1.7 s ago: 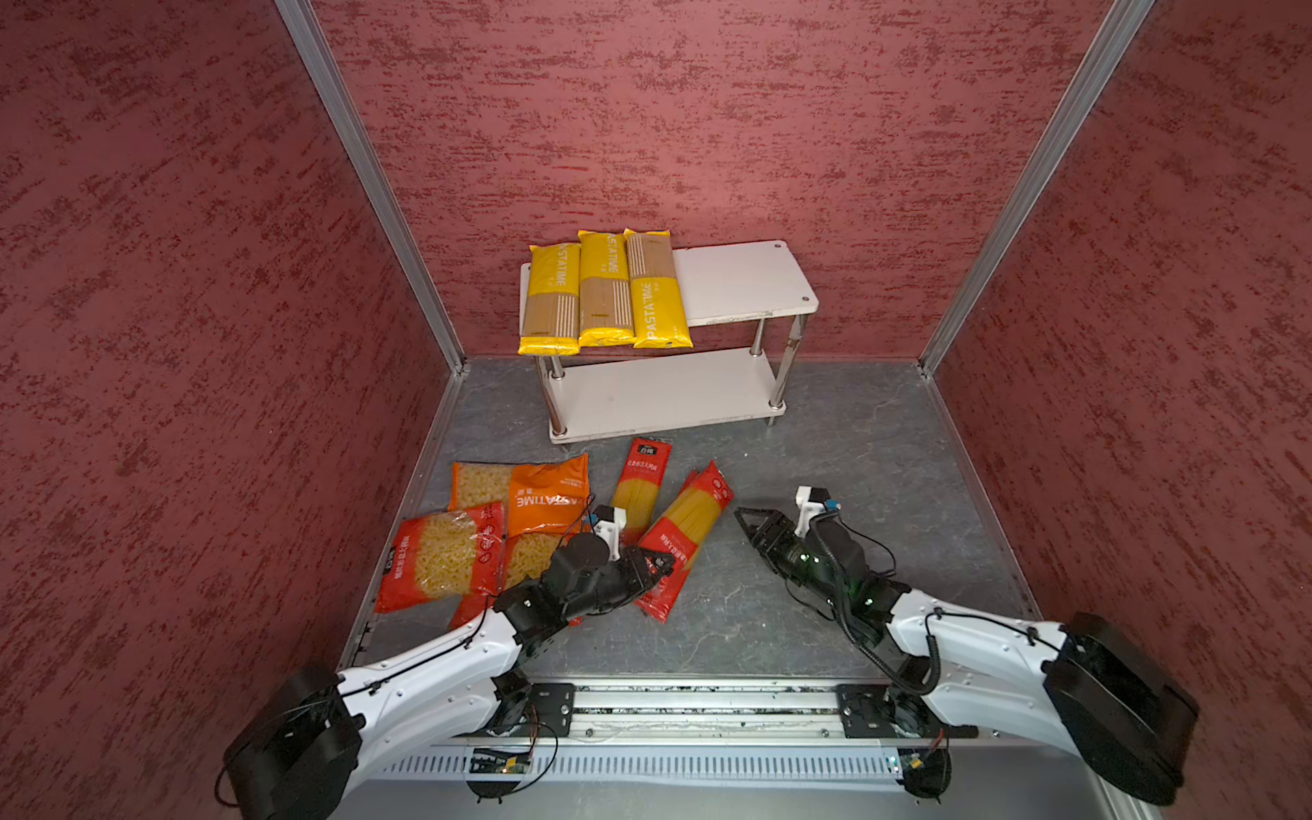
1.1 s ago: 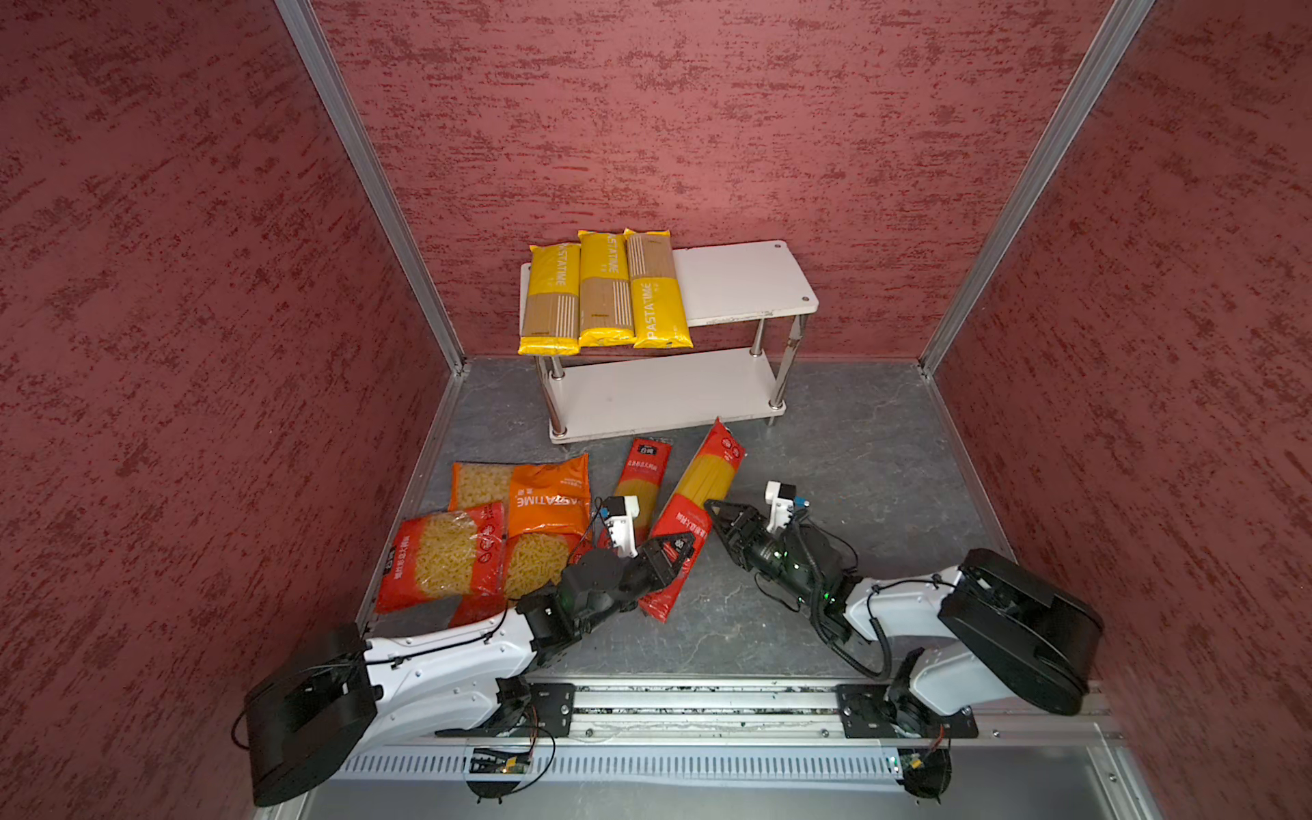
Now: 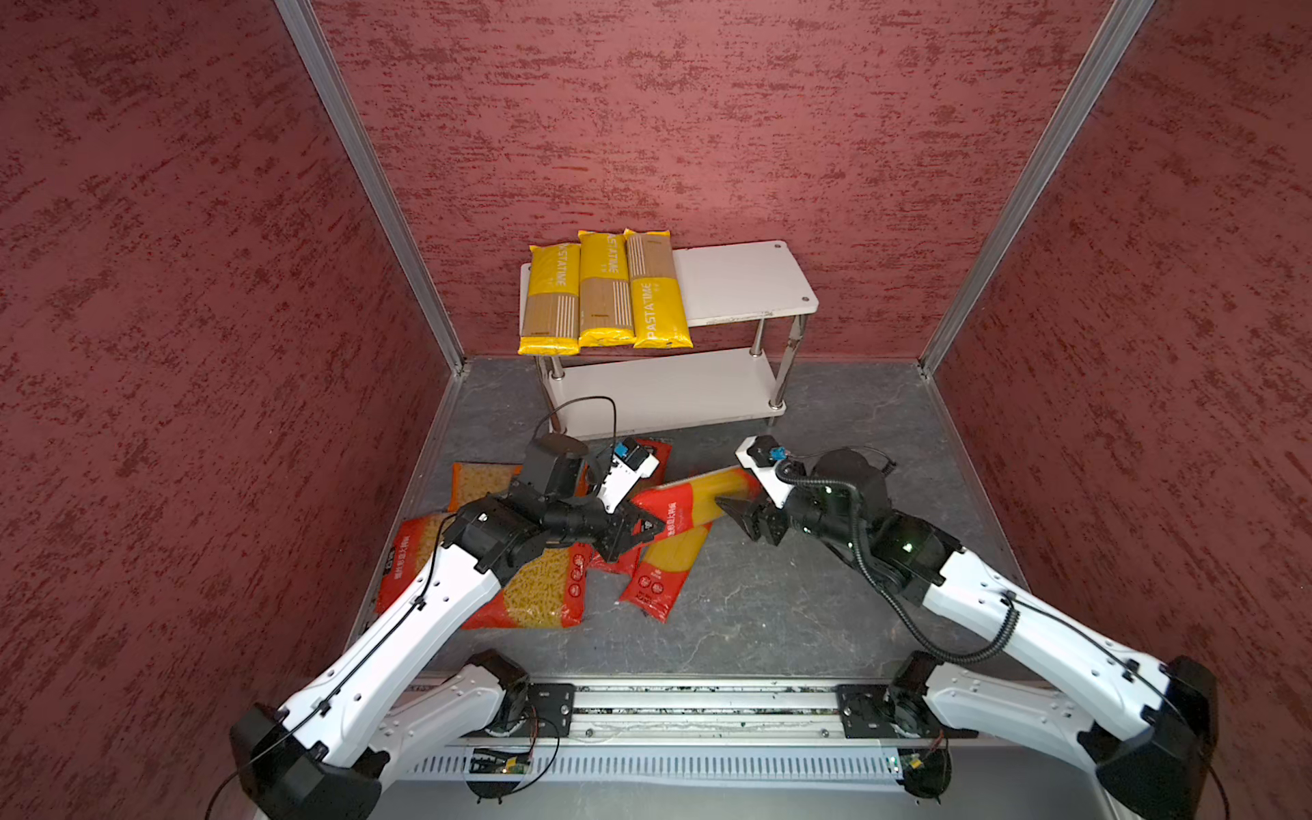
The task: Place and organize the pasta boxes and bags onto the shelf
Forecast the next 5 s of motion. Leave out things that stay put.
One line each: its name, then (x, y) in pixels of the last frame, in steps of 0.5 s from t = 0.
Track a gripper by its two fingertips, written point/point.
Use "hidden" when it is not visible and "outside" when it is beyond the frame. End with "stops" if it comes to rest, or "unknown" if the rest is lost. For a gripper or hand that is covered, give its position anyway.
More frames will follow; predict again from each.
red spaghetti bag: (687, 502) (694, 530) (705, 542) (709, 560) (715, 530) (721, 488) (726, 471) (729, 471) (712, 427) (707, 383) (709, 374)
robot's left gripper: (658, 520)/(663, 525) (657, 539)/(660, 546) (666, 540)/(668, 548) (668, 533)/(673, 545) (643, 470)/(664, 499) (679, 508)/(695, 529) (712, 503)/(720, 520) (729, 497)/(732, 504) (721, 464)/(726, 466) (729, 401)/(735, 400) (722, 396)/(729, 395)
robot's right gripper: (716, 501)/(739, 469) (705, 535)/(711, 494) (700, 560)/(702, 529) (696, 565)/(697, 552) (707, 544)/(709, 535) (718, 481)/(722, 474) (711, 482)/(711, 475) (713, 464)/(714, 451) (760, 461)/(769, 448) (761, 460)/(767, 456) (776, 463)/(780, 465)

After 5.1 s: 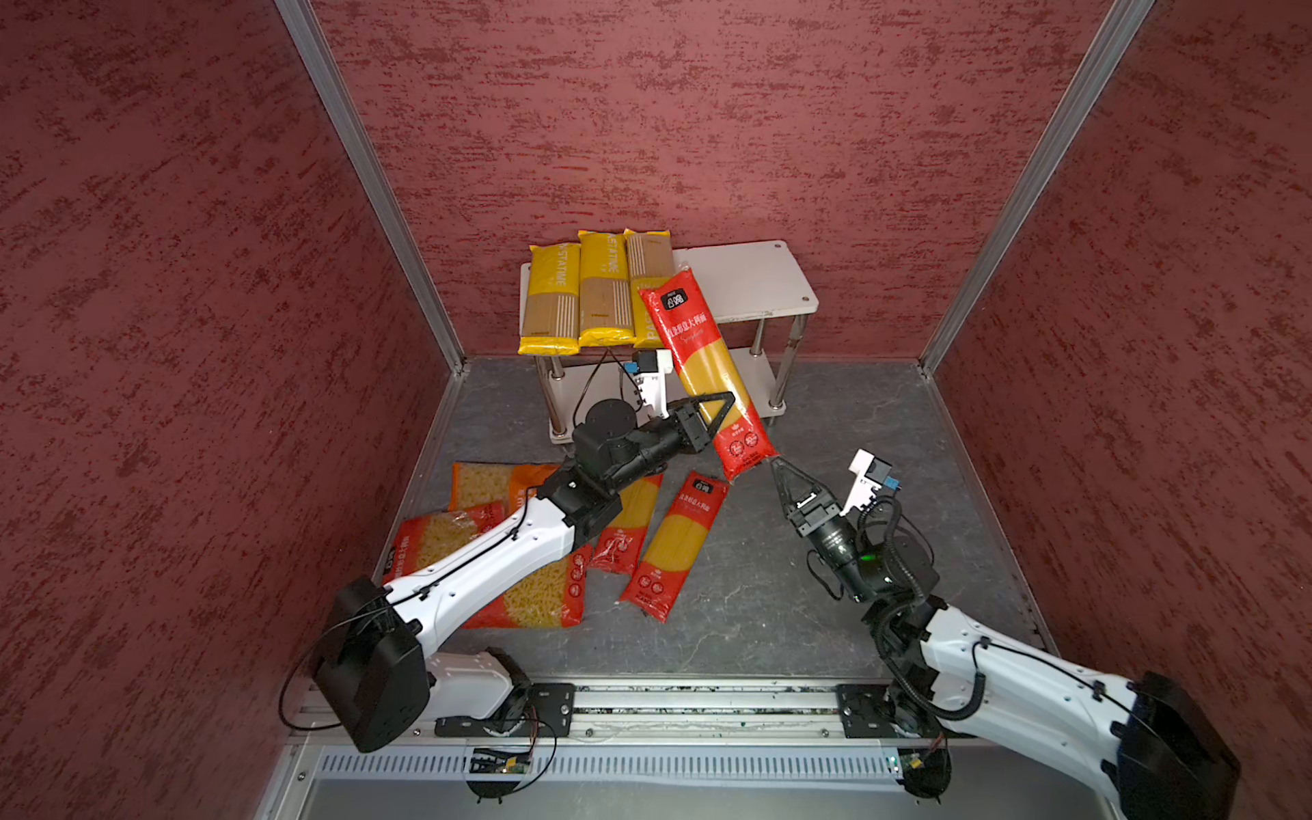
red spaghetti bag: (709, 373) (730, 383) (726, 381) (728, 310) (709, 285) stops
red spaghetti bag: (674, 545) (674, 545) (674, 545) (674, 545) (674, 545) (674, 545) (674, 545) (674, 545) (674, 545) (687, 546) (718, 547)
robot's left gripper: (726, 397)/(733, 396) (746, 404)/(752, 403) (731, 396)/(746, 389) (664, 415)/(681, 411) (605, 464)/(628, 460) (604, 475)/(628, 470) (601, 478)/(627, 474) (621, 494)/(651, 493) (650, 542)/(675, 541) (656, 544)/(676, 544) (666, 536)/(687, 534)
robot's right gripper: (772, 463)/(776, 465) (752, 441)/(752, 440) (751, 432)/(750, 432) (746, 362)/(746, 364) (717, 317)/(720, 324) (712, 312)/(714, 319) (709, 312)/(716, 329) (745, 381)/(751, 391) (703, 527)/(719, 540) (677, 545)/(688, 556) (706, 547)/(707, 548)

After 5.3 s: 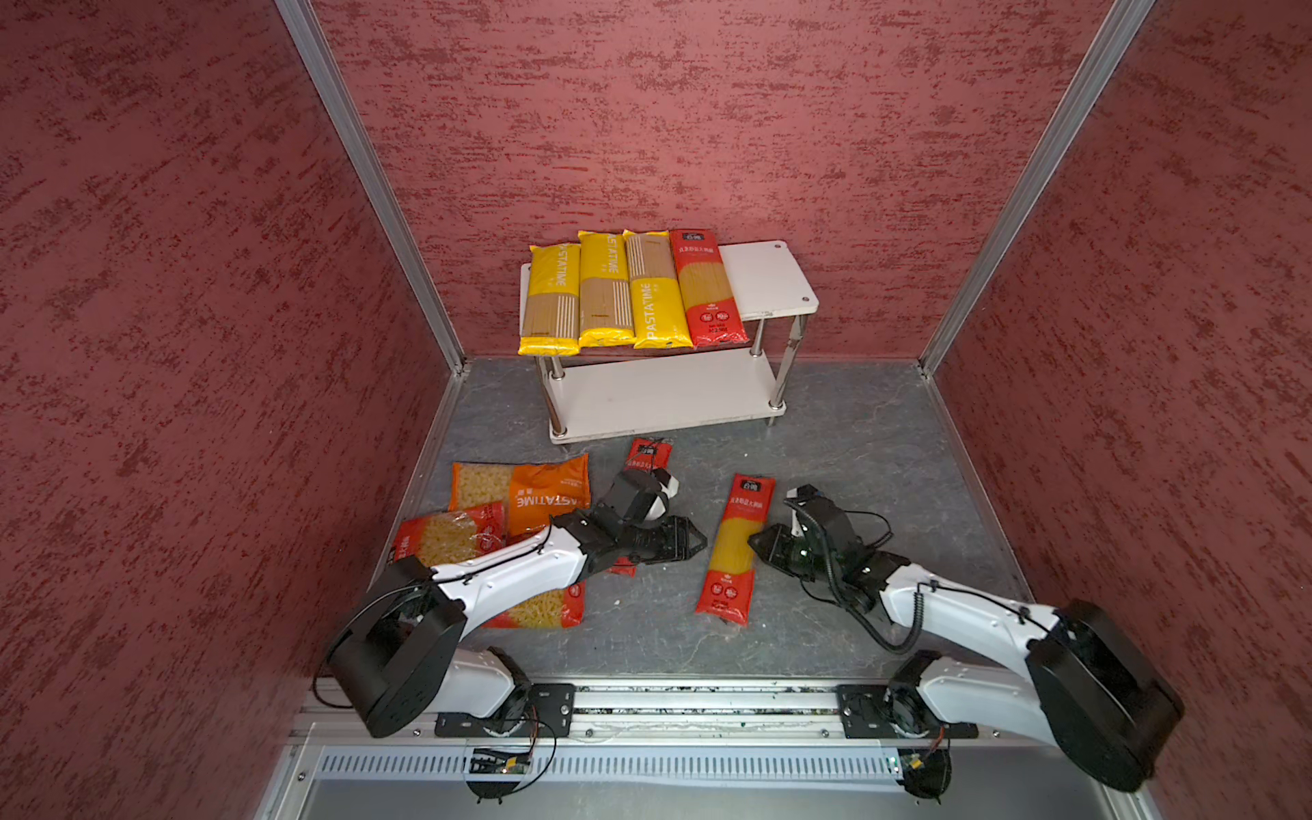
red spaghetti bag: (736, 547) (739, 549) (742, 548) (750, 519) (761, 485) (751, 472) (744, 471) (738, 469) (724, 410) (723, 395) (725, 394)
robot's left gripper: (685, 546)/(706, 544) (714, 556)/(733, 553) (724, 552)/(731, 551) (716, 530)/(735, 528) (713, 504)/(736, 523) (734, 481)/(749, 506) (751, 482)/(754, 493) (744, 484)/(747, 488) (726, 414)/(731, 415) (741, 403)/(746, 404) (730, 400)/(735, 399)
robot's right gripper: (749, 541)/(756, 545) (765, 553)/(780, 562) (750, 536)/(753, 538) (758, 529)/(759, 529) (772, 489)/(773, 488) (760, 474)/(760, 473) (759, 474)/(759, 473) (781, 475)/(785, 464) (784, 508)/(786, 499) (760, 497)/(763, 489) (789, 497)/(786, 484)

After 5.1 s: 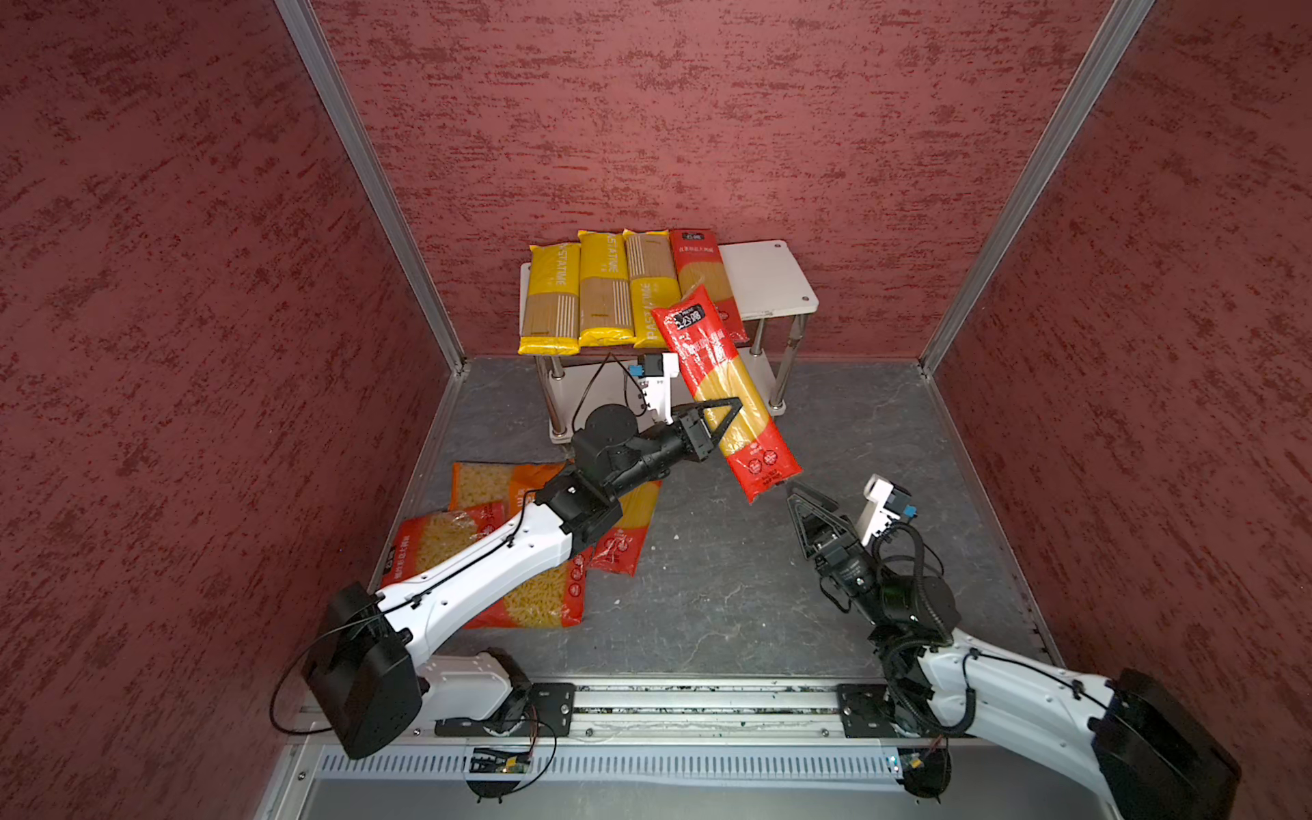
red spaghetti bag: (726, 394) (737, 402) (738, 401) (732, 388) (761, 335) (780, 283) (764, 273) (754, 283) stops
robot's left gripper: (734, 403)/(739, 403) (747, 413)/(752, 413) (746, 409)/(750, 409) (734, 400)/(745, 398) (709, 383)/(723, 380) (668, 452)/(684, 450) (642, 489)/(659, 486) (645, 492)/(663, 489) stops
robot's right gripper: (789, 496)/(787, 483) (762, 472)/(760, 464) (760, 456)/(758, 454) (756, 445)/(755, 444) (777, 386)/(775, 386) (804, 304)/(804, 310) (766, 296)/(766, 303) (760, 296)/(761, 313) (776, 311)/(777, 321) (760, 305)/(760, 315) (771, 324)/(772, 345)

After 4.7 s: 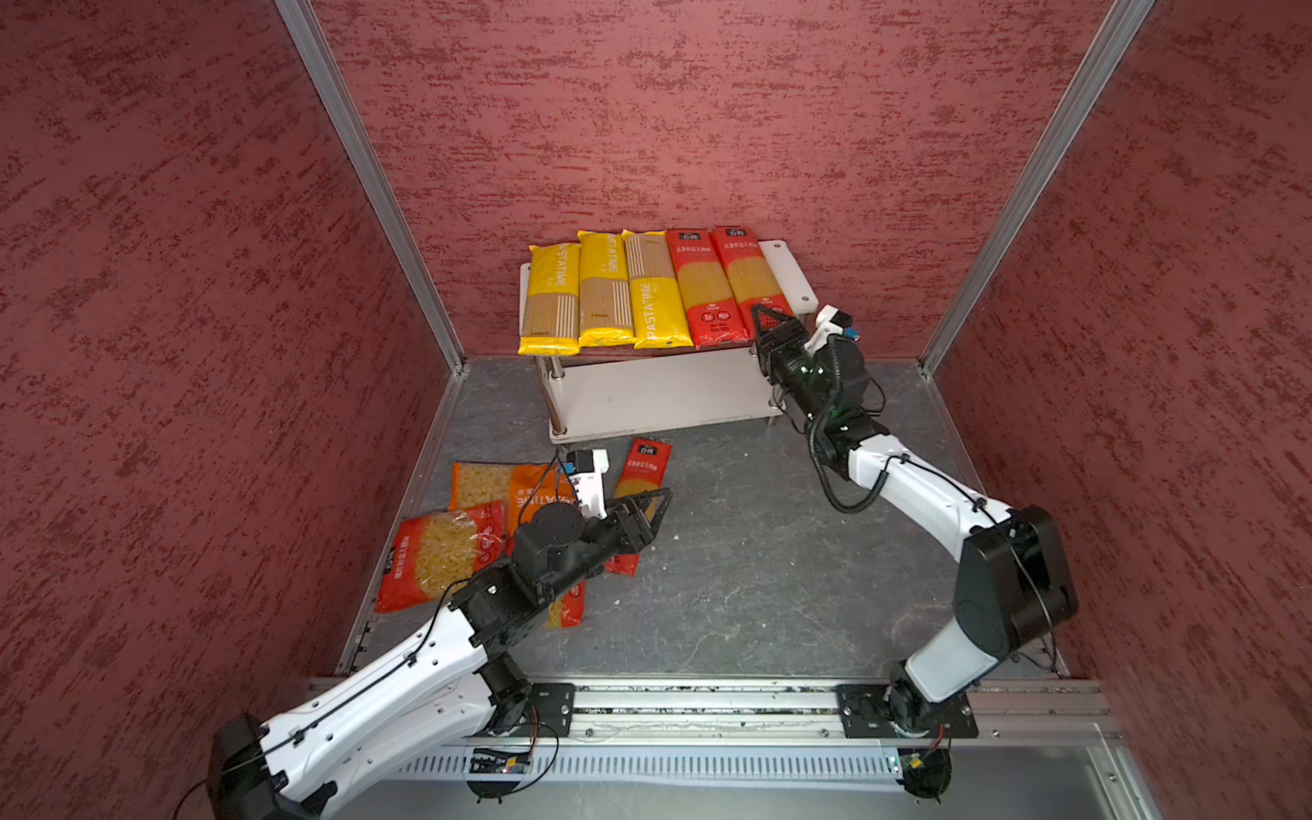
red spaghetti bag: (631, 504) (631, 504) (631, 504) (631, 504) (631, 504) (655, 512) (698, 532) (709, 543) (710, 544) (716, 537) (727, 515)
robot's left gripper: (651, 496)/(670, 494) (646, 486)/(671, 485) (621, 509)/(648, 505) (604, 529)/(630, 523) (611, 528)/(628, 524) (610, 517)/(627, 513) (648, 540)/(669, 538) (677, 543)/(697, 538) (690, 539)/(698, 536) (690, 540)/(705, 535) (688, 516)/(707, 520)
robot's right gripper: (757, 306)/(758, 324) (781, 341)/(782, 360) (750, 447)/(758, 461) (661, 515)/(678, 525) (632, 518)/(645, 526) (650, 524)/(651, 524) (722, 558)/(727, 562) (747, 548)/(760, 558) (716, 532)/(725, 539) (725, 531)/(727, 532) (743, 511)/(744, 510)

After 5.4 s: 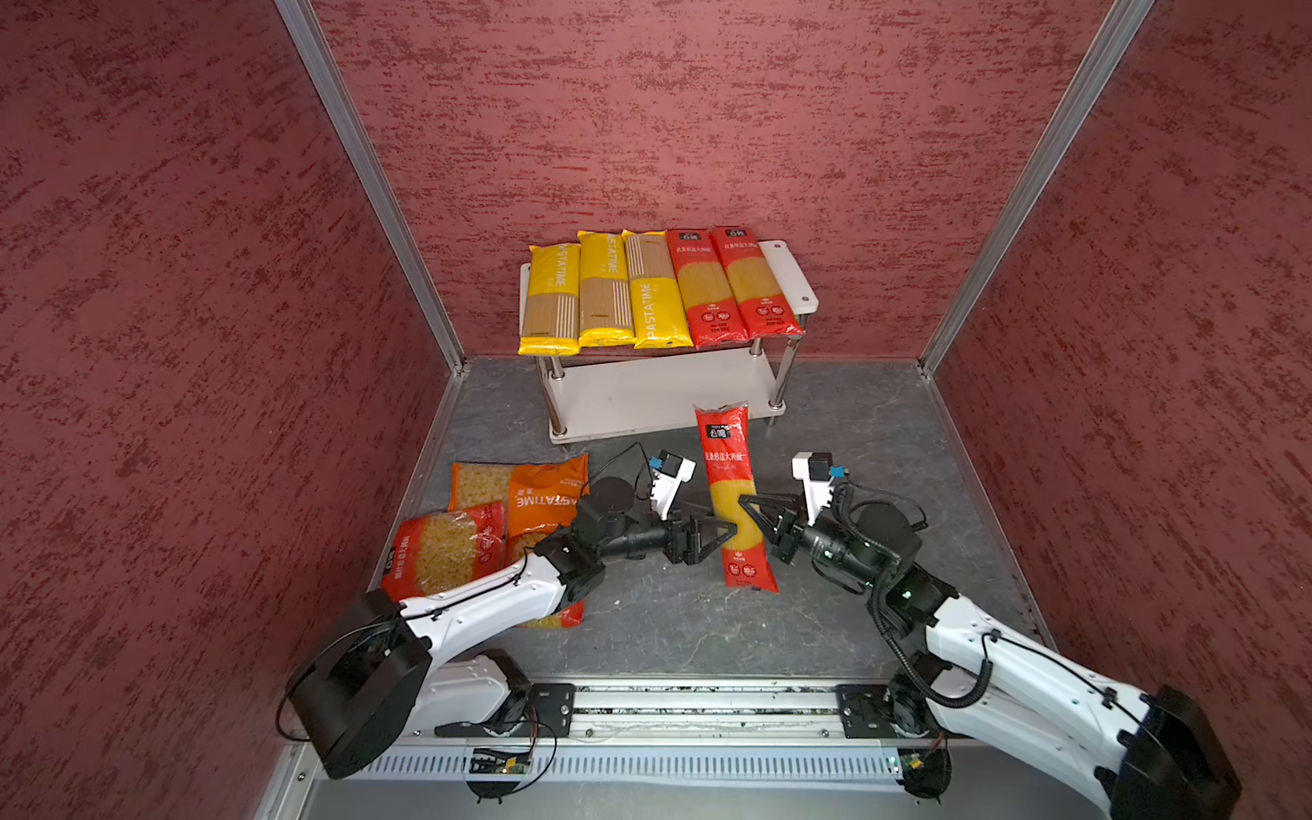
red spaghetti bag: (736, 498) (736, 491) (734, 478) (723, 439) (711, 400) (726, 410) (725, 401) (724, 393) (751, 364) (818, 304) (859, 269)
robot's left gripper: (715, 513)/(735, 528) (739, 496)/(747, 509) (739, 501)/(744, 506) (724, 446)/(731, 449) (717, 415)/(724, 415) (731, 422)/(738, 421) (741, 423)/(747, 422) (737, 423)/(751, 423) (710, 441)/(727, 443) (701, 483)/(718, 484) (701, 500)/(719, 500)
robot's right gripper: (739, 499)/(740, 498) (736, 488)/(737, 487) (751, 480)/(757, 471) (773, 498)/(780, 490) (753, 501)/(760, 489) (748, 483)/(752, 473) (747, 472)/(748, 467) (749, 468)/(751, 465) (752, 417)/(756, 415) (836, 322)/(840, 325) (830, 306)/(831, 312)

